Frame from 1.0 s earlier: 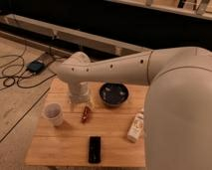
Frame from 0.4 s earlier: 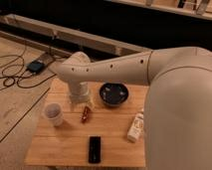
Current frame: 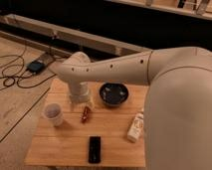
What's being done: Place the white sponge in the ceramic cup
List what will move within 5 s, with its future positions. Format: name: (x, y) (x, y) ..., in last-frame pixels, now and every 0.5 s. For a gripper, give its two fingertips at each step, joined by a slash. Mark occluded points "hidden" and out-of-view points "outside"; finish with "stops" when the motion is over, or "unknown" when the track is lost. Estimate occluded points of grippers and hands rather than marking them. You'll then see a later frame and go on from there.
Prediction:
robot's right gripper: (74, 112)/(95, 110) (74, 112)/(95, 110) (74, 112)/(95, 110) (74, 111)/(94, 109) (70, 100)/(88, 98) (64, 92)/(81, 90) (63, 93)/(79, 90) (65, 94)/(80, 92) (67, 96)/(82, 93) (70, 97)/(76, 96) (74, 96)/(76, 96)

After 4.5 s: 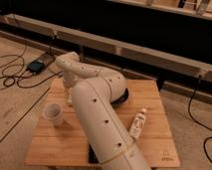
white sponge: (73, 97) (74, 95) (75, 92) (75, 90) (71, 91) (63, 96) (55, 103) (53, 107) (52, 108) (52, 109) (52, 110)
robot's right gripper: (70, 97)/(76, 96) (74, 96)/(76, 96) (77, 92)/(78, 92) (77, 87)/(78, 87) (72, 86)/(73, 86) (64, 91)/(65, 90) (55, 98)/(56, 97) (52, 99)/(53, 99) (51, 100)/(52, 99) (51, 102)/(52, 102) (45, 105)/(56, 100)

